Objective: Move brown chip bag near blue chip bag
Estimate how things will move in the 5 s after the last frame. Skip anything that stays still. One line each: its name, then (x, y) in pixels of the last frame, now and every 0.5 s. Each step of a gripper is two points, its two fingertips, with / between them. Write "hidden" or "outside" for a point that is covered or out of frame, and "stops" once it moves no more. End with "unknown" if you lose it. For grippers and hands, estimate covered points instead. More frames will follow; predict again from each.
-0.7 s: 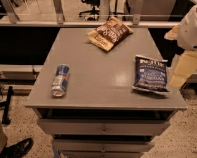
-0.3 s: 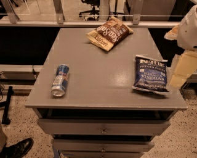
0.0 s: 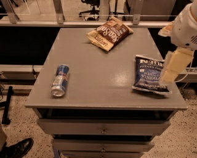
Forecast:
robot gripper: (159, 33)/(163, 84) (144, 23)/(144, 66) (136, 17)/(135, 57) (133, 14)/(132, 54) (128, 13)/(126, 52) (121, 12)/(121, 50) (114, 13)/(122, 49) (112, 14)/(124, 48) (110, 15)/(127, 46) (107, 15)/(125, 44) (104, 18)/(121, 43)

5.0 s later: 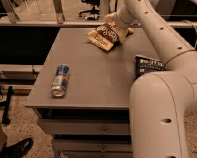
brown chip bag: (110, 34) (107, 32) (105, 31) (105, 30) (104, 29) (113, 31) (121, 33) (128, 37) (133, 42) (133, 47) (132, 48)
robot gripper: (104, 18)/(121, 43) (106, 23)/(114, 36) (106, 26)/(110, 33) (106, 25)/(108, 30) (105, 20)/(107, 24) (115, 21)/(117, 26) (125, 22)/(127, 27) (133, 25)/(135, 30) (139, 31)/(141, 36) (137, 37)/(139, 43) (136, 36)/(139, 52)

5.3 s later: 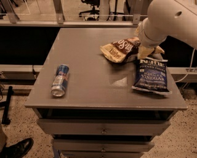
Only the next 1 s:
robot gripper: (135, 33)/(139, 59) (153, 16)/(154, 62) (178, 6)/(169, 54)

